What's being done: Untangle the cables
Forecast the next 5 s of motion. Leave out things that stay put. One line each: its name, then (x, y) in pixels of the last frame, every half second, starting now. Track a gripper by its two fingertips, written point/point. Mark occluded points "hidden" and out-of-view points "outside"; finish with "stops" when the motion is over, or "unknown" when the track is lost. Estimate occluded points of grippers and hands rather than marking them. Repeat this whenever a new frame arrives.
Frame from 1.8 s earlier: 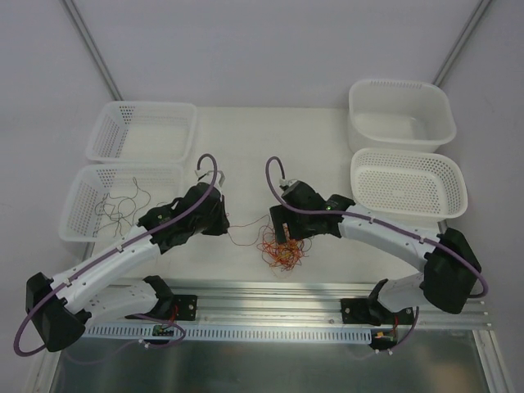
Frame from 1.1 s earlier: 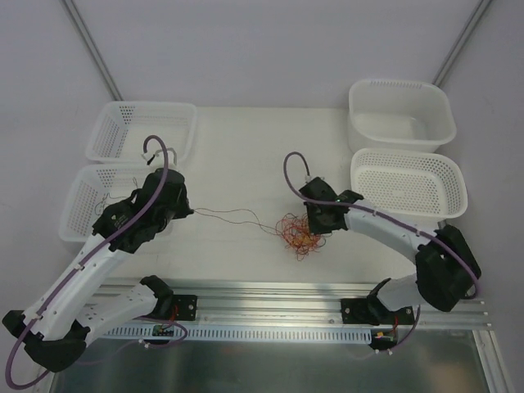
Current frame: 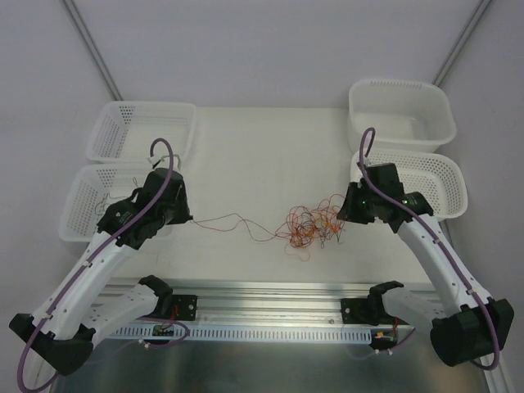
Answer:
long red cable: (274, 227) (275, 232) (277, 234) (277, 233) (268, 216) (267, 210) (270, 224) (266, 236) (262, 240) (257, 237) (238, 229)
short red cable: (316, 221) (312, 236) (315, 241) (322, 240) (324, 210) (327, 192) (317, 204) (300, 213) (298, 216) (303, 215) (308, 210)
orange cable bundle: (309, 228) (310, 239) (313, 242) (321, 241) (310, 215) (310, 211) (315, 223) (308, 224) (304, 227) (293, 225) (264, 216)
black cable: (323, 228) (314, 234) (316, 236) (322, 235) (322, 207) (318, 198) (309, 211) (297, 216) (293, 219) (290, 215) (282, 206)
robot's left gripper: (187, 209)/(188, 209) (198, 217)/(199, 217) (198, 219)/(198, 219) (189, 219)/(189, 219) (143, 214)/(144, 214) (131, 219)/(132, 219) (197, 222)/(209, 222) (243, 205)/(264, 216) (264, 210)/(281, 220) (275, 222)/(276, 222) (227, 190)/(227, 190)
robot's right gripper: (339, 216)/(344, 217) (309, 212)/(333, 209) (285, 228)/(304, 223) (293, 231)/(296, 230) (345, 189)/(345, 189) (380, 164)/(380, 164) (315, 183)/(315, 183) (293, 200)/(293, 200) (306, 199)/(306, 199) (318, 208)/(318, 208) (356, 214)/(356, 214)

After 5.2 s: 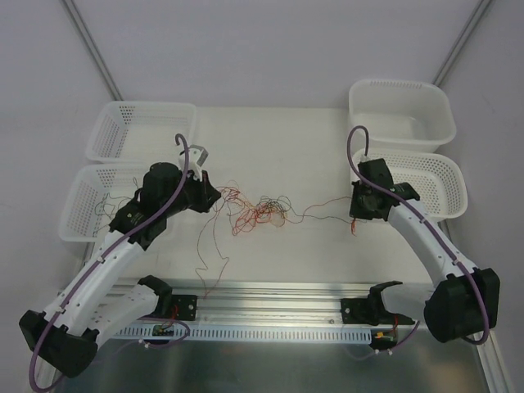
long red cable: (229, 229) (233, 233) (233, 237) (233, 240) (230, 234) (219, 233) (222, 227) (231, 215) (230, 213) stops
short red cable: (309, 212) (300, 217) (297, 222) (295, 227) (305, 213) (326, 187) (316, 196) (303, 210) stops
orange cable bundle: (257, 215) (258, 220) (259, 221) (261, 223) (285, 219) (330, 215) (323, 224) (314, 231) stops
black cable: (285, 209) (281, 213) (281, 214) (281, 214) (307, 211) (348, 210) (343, 221) (338, 226) stops
robot's left gripper: (221, 193)/(221, 193) (233, 205)/(234, 205) (235, 210)/(236, 210) (236, 210)/(236, 210) (218, 211)/(219, 211) (200, 210)/(201, 210) (216, 197)/(217, 197) (219, 176)/(237, 176) (210, 201)/(236, 197) (219, 206)/(232, 204) (226, 202)/(227, 202)
robot's right gripper: (353, 214)/(353, 215) (296, 214)/(318, 209) (249, 215)/(267, 206) (241, 225)/(248, 221) (293, 201)/(293, 201) (345, 185)/(345, 185) (326, 206)/(331, 207) (318, 212)/(342, 211) (317, 221)/(343, 219) (320, 226)/(346, 222) (321, 229)/(347, 225)

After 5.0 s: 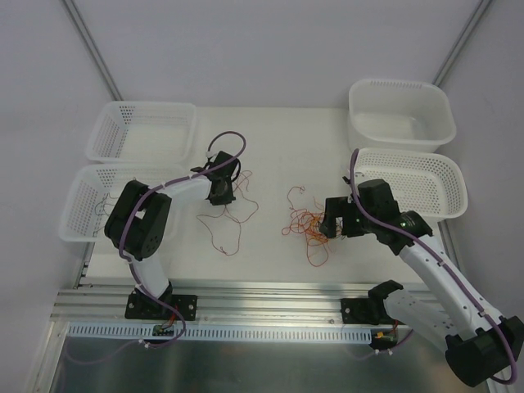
long red cable: (230, 210) (237, 208) (242, 206) (242, 206) (239, 213) (242, 216) (249, 213) (253, 207) (247, 193) (241, 197) (240, 212)
robot's left gripper: (226, 202)/(227, 202) (235, 195)/(235, 195) (240, 194)/(241, 193) (240, 193)/(240, 193) (240, 201)/(240, 201) (243, 204)/(243, 204) (236, 198)/(237, 198) (215, 210)/(216, 210) (216, 180)/(217, 180) (230, 176)/(230, 177) (233, 196)/(234, 196)
robot's right gripper: (321, 229)/(347, 225) (306, 223)/(330, 219) (271, 222)/(291, 217) (269, 218)/(288, 214) (268, 201)/(284, 195) (267, 193)/(271, 192) (301, 168)/(301, 168) (337, 146)/(337, 146) (335, 157)/(335, 157) (292, 181)/(292, 181) (266, 192)/(288, 190)

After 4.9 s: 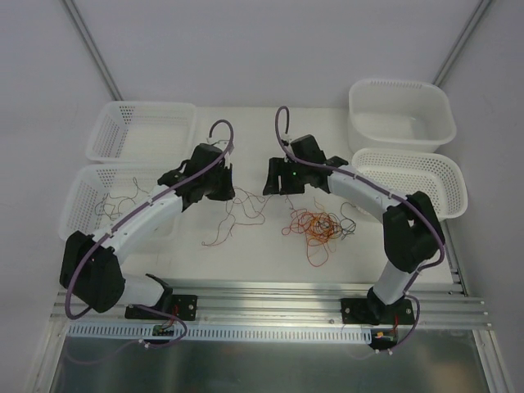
long red cable: (241, 210) (238, 217) (235, 222) (235, 221) (236, 217) (232, 147) (203, 102) (190, 98) (185, 103) (177, 104) (164, 105)
short red cable: (303, 210) (303, 210) (303, 210) (303, 210) (303, 210) (294, 199) (280, 189) (272, 188) (268, 186) (275, 186) (294, 196)
orange cable bundle: (314, 231) (314, 231) (314, 231) (314, 231) (314, 231) (313, 228) (309, 226) (303, 224) stops
robot's left gripper: (234, 193)/(234, 193) (228, 203)/(242, 205) (219, 202)/(243, 205) (217, 205)/(236, 208) (226, 210)/(226, 210) (225, 126)/(225, 126) (175, 52)/(175, 52) (160, 51)/(160, 51) (159, 61)/(160, 61) (140, 65)/(141, 65) (125, 68)/(125, 68)
robot's right gripper: (264, 193)/(280, 192) (286, 195)/(310, 188) (304, 218)/(329, 209) (311, 225)/(336, 216) (315, 226)/(341, 218) (321, 227)/(348, 220) (326, 225)/(354, 217) (303, 223)/(327, 214) (262, 198)/(282, 193) (283, 211)/(283, 211) (308, 228)/(308, 228)

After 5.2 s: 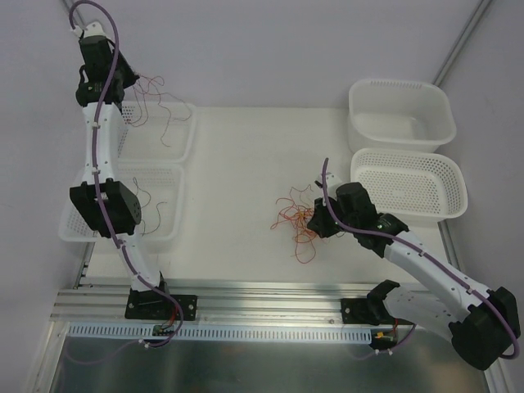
long red cable: (157, 105) (157, 127) (149, 141) stops
short red cable: (303, 201) (303, 202) (305, 201) (304, 176) (304, 163) (305, 165) (300, 174) (286, 185) (262, 165) (263, 168) (245, 150)
orange cable bundle: (300, 224) (300, 224) (301, 224) (303, 225) (305, 224) (307, 224) (304, 224) (292, 222) (255, 218) (252, 219) (259, 218)
black cable: (334, 223) (334, 223) (334, 223) (333, 222) (332, 220) (332, 220) (330, 221) (320, 220) (284, 217) (281, 215) (286, 214)
robot's left gripper: (130, 73)/(131, 72) (129, 113)/(130, 113) (118, 131)/(139, 114) (185, 152)/(211, 144) (251, 205)/(274, 217) (292, 206)/(310, 220) (303, 203)/(304, 203) (274, 175)/(274, 175) (259, 166)/(259, 167) (255, 166)/(256, 167) (230, 137)/(230, 138)
robot's right gripper: (308, 225)/(308, 225) (310, 227)/(310, 227) (311, 223)/(311, 223) (306, 197)/(306, 197) (301, 177)/(301, 177) (295, 179)/(295, 179) (304, 181)/(304, 181) (314, 194)/(331, 194) (302, 207)/(320, 206) (267, 210)/(284, 210) (277, 213)/(279, 213)

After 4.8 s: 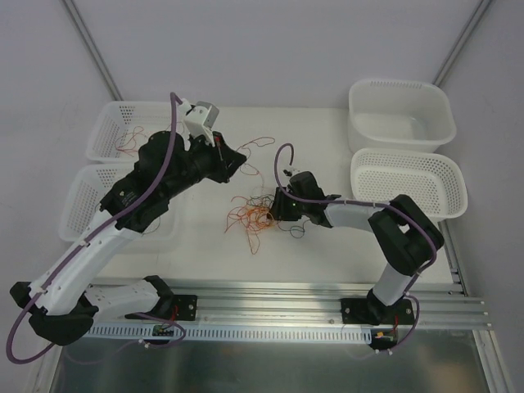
short red cable: (255, 159) (225, 133) (194, 112) (161, 111) (162, 133) stops
orange cable bundle: (252, 219) (272, 216) (288, 214) (290, 214) (290, 214) (290, 214) (290, 214) (290, 214) (289, 217) stops
black cable: (280, 214) (299, 214) (314, 213) (314, 213) (314, 213) (314, 213) (314, 213) (314, 212) (307, 206) (298, 200) (298, 207)
robot's left gripper: (245, 155)/(246, 155) (194, 111)/(195, 111) (180, 90)/(181, 90) (147, 91)/(147, 90) (139, 124)/(164, 113) (194, 160)/(222, 159) (236, 224)/(262, 228) (251, 221)/(277, 224) (257, 215)/(283, 218) (262, 208)/(287, 211) (271, 210)/(286, 212)
robot's right gripper: (268, 216)/(275, 216) (305, 207)/(307, 208) (312, 211)/(336, 212) (323, 215)/(351, 213) (321, 215)/(349, 214) (318, 216)/(344, 216) (316, 211)/(333, 210) (315, 201)/(318, 201) (309, 171)/(309, 171) (306, 178)/(306, 178) (304, 190)/(305, 190)

